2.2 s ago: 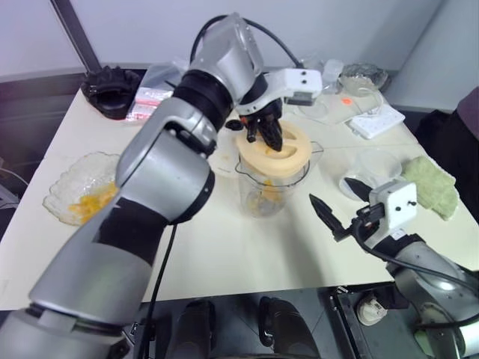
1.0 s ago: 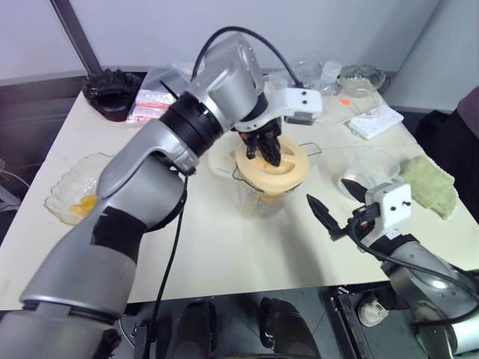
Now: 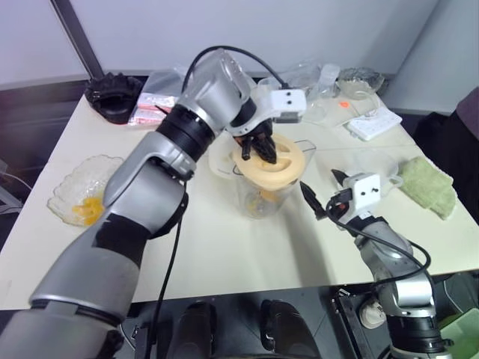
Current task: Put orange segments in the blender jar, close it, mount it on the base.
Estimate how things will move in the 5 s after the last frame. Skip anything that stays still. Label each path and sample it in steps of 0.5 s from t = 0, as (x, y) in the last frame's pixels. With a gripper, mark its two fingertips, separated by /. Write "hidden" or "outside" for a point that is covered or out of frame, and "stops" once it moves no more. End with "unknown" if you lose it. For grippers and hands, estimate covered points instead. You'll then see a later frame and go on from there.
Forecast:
left gripper: (274, 164)/(276, 154) (272, 163)/(274, 154) (271, 164)/(273, 155) (272, 166)/(272, 157) (274, 168)/(272, 158) (276, 167)/(272, 159) (277, 167)/(273, 159) (277, 169)/(271, 158) (279, 174)/(269, 155) (285, 174)/(271, 146) (309, 144)/(290, 109)
right gripper: (300, 181)/(332, 169) (295, 174)/(324, 162) (293, 166)/(312, 157) (295, 164)/(302, 158) (296, 166)/(302, 160) (297, 168)/(303, 162) (297, 169)/(303, 163) (295, 169)/(302, 163) (294, 170)/(301, 164) (296, 169)/(302, 163) (295, 163)/(302, 157)

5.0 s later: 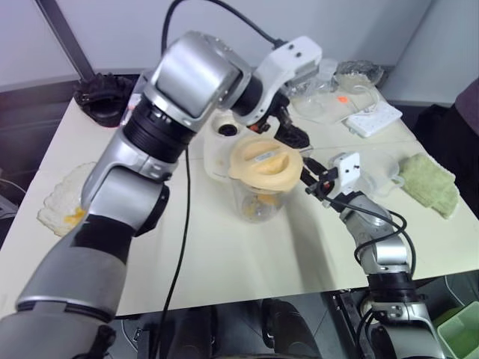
peach blender lid: (266, 165) (269, 165) (287, 139) (313, 95) (295, 23) (253, 6) (231, 19) (231, 26) (234, 43) (228, 46) (226, 47)
clear blender jar: (264, 185) (266, 185) (283, 164) (309, 127) (290, 68) (254, 55) (231, 73) (231, 79) (234, 88) (230, 91) (228, 91)
left gripper: (309, 144)/(290, 109) (265, 127)/(238, 93) (232, 145)/(205, 116) (219, 171)/(197, 147) (203, 161)/(179, 140) (190, 159)/(166, 139) (191, 161)/(166, 141) (193, 162)/(168, 142) stops
right gripper: (295, 163)/(302, 157) (298, 164)/(305, 158) (318, 145)/(325, 139) (347, 110)/(355, 104) (333, 43)/(341, 38) (294, 26)/(302, 22) (269, 46)/(278, 42) (269, 54)/(277, 50) (272, 64)/(280, 60) (268, 67)/(276, 64) (264, 81)/(279, 72)

